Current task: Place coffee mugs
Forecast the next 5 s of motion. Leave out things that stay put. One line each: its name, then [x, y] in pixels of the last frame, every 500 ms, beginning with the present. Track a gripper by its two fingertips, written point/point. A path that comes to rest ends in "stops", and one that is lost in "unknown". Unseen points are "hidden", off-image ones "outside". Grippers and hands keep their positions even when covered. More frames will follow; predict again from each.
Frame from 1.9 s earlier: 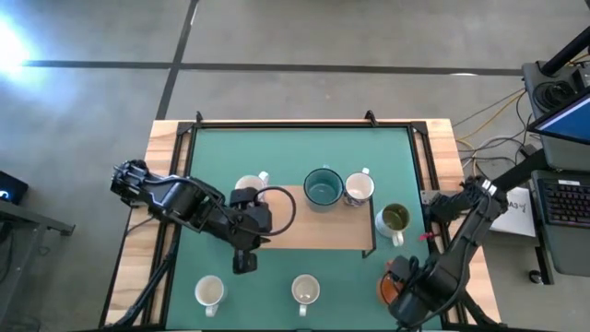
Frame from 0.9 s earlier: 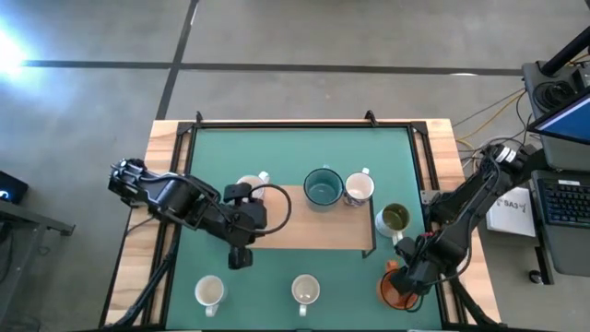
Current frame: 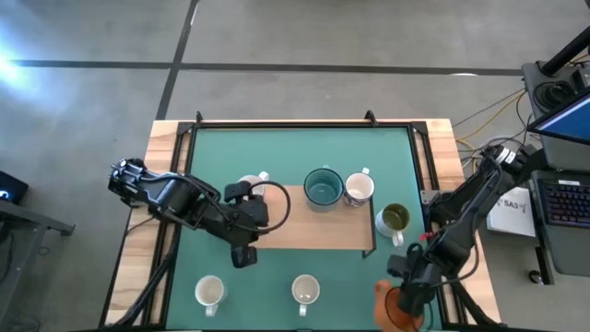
orange mug: [395, 308] [386, 307] [356, 290] [328, 270] [304, 252] [300, 242] [297, 235] [294, 232] stops
robot's left gripper: [267, 227]/[268, 231] [267, 227]/[268, 231] [267, 227]/[268, 232] [256, 225]/[257, 230] [249, 219]/[250, 224] [243, 215]/[244, 219] stops
robot's right gripper: [405, 300]/[405, 299] [393, 294]/[393, 293] [361, 273]/[361, 273] [334, 252]/[334, 252] [314, 237]/[314, 237] [309, 224]/[309, 223] [306, 223]/[306, 222] [302, 219]/[303, 217] [299, 218]/[302, 213] [297, 215]/[299, 211] [295, 217]/[297, 213]

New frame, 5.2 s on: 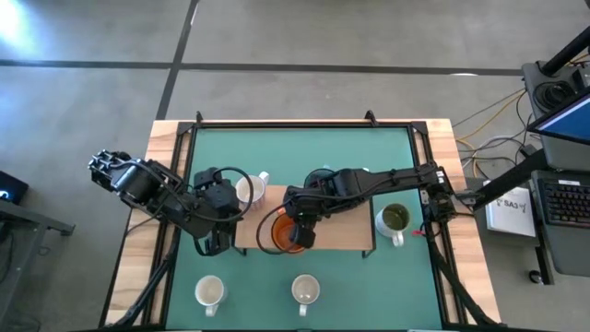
orange mug: [289, 231] [289, 231] [287, 223] [285, 211] [283, 200] [282, 193] stops
robot's left gripper: [242, 214]/[242, 218] [242, 214]/[242, 218] [240, 213]/[241, 217] [240, 213]/[241, 217] [240, 213]/[241, 217] [240, 213]/[241, 217] [240, 213]/[241, 217] [240, 213]/[241, 217] [238, 218]/[239, 223] [210, 226]/[211, 229] [211, 230]/[211, 233]
robot's right gripper: [295, 217]/[296, 213] [294, 215]/[295, 214] [293, 205]/[293, 204] [290, 194]/[291, 193] [289, 184]/[290, 184] [290, 177]/[290, 176] [290, 174]/[290, 173] [290, 176]/[292, 172] [295, 171]/[297, 166] [309, 197]/[311, 191] [323, 218]/[325, 212]

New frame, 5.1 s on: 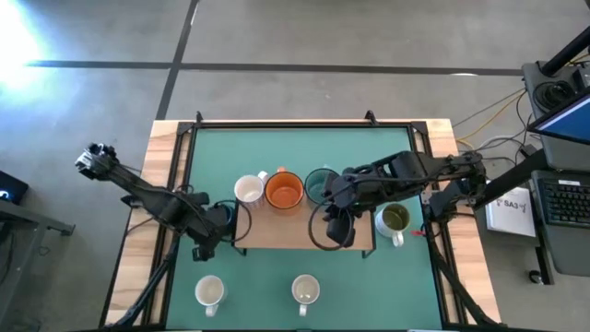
dark blue mug: [221, 219] [221, 219] [221, 219] [219, 220] [213, 227] [206, 236] hidden hidden hidden hidden hidden
robot's left gripper: [213, 230]/[214, 234] [217, 225]/[217, 228] [216, 225]/[216, 228] [213, 233]/[213, 233] [215, 245]/[215, 246] [210, 261]/[210, 261] [210, 280]/[210, 280] [230, 274]/[230, 275] [250, 258]/[250, 259] [255, 244]/[255, 245] [253, 245]/[254, 246]
robot's right gripper: [324, 219]/[326, 212] [324, 218]/[326, 212] [324, 218]/[326, 212] [324, 218]/[325, 212] [324, 217]/[325, 212] [328, 217]/[329, 212] [328, 217]/[329, 212] [333, 216]/[335, 211] [340, 215]/[341, 211] stops

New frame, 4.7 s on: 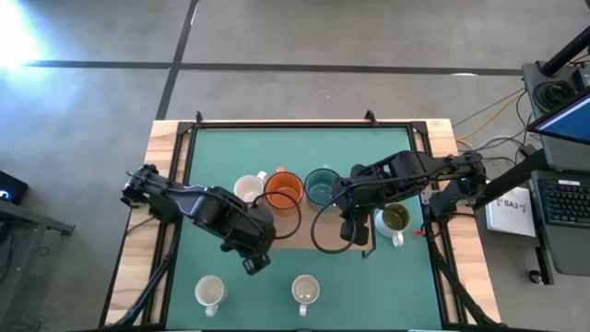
robot's left gripper: [254, 245]/[255, 246] [254, 246]/[254, 246] [258, 247]/[258, 248] [260, 247]/[261, 248] [263, 242]/[264, 243] [264, 236]/[266, 239] [264, 230]/[267, 233] [268, 230]/[270, 233] [266, 233]/[269, 237] [273, 238]/[274, 243] [279, 233]/[280, 238]
robot's right gripper: [341, 215]/[342, 211] [341, 216]/[342, 210] [341, 216]/[342, 211] [342, 216]/[342, 211] [342, 217]/[343, 211] [343, 220]/[344, 215] [343, 220]/[344, 215] [343, 220]/[344, 214] [346, 229]/[347, 224] [364, 255]/[366, 250] [397, 238]/[400, 234]

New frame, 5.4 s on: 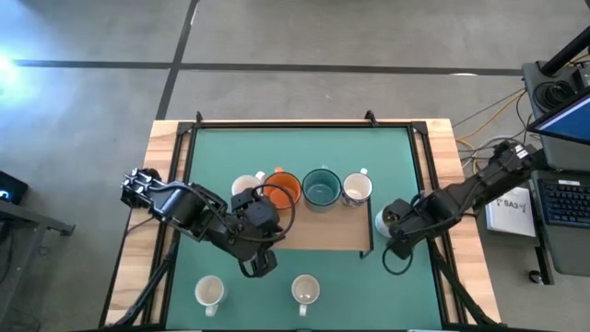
white mug with green interior: [393, 221] [393, 221] [394, 222] hidden [406, 274] [385, 266] [360, 256] [360, 245] [355, 243] [352, 236] [353, 232]
robot's left gripper: [282, 231]/[284, 235] [285, 227]/[286, 231] [285, 225]/[287, 230] [286, 224]/[287, 228] [285, 224]/[287, 228] [284, 224]/[285, 229] [284, 224]/[285, 228] [287, 224]/[288, 229] [292, 221]/[294, 226] stops
robot's right gripper: [403, 239]/[407, 233] [392, 235]/[399, 228] [391, 231]/[395, 225] [399, 240]/[399, 240] [407, 269]/[407, 269] [394, 278]/[394, 278] [372, 265]/[372, 265] [373, 256]/[373, 256] [371, 252]/[371, 252] [365, 244]/[365, 244] [365, 245]/[365, 245]

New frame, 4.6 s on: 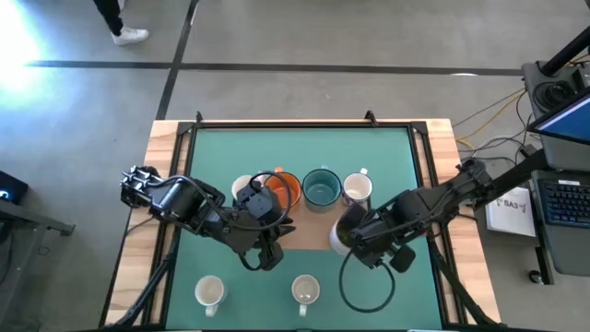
robot's left gripper: [292, 221]/[294, 226] [292, 222]/[294, 226] [292, 225]/[293, 230] [291, 228]/[292, 233] [290, 229]/[291, 234] [289, 231]/[290, 236] [288, 232]/[289, 237] [287, 231]/[288, 237] [266, 248]/[266, 253] [259, 260]/[260, 265] [269, 256]/[270, 261]
robot's right gripper: [365, 245]/[365, 245] [365, 245]/[365, 245] [360, 248]/[360, 248] [357, 247]/[357, 247] [359, 246]/[359, 246] [359, 246]/[359, 245] [358, 244]/[357, 243] [356, 249]/[355, 242] [336, 263]/[336, 256] [335, 284]/[338, 278] [335, 291]/[338, 282]

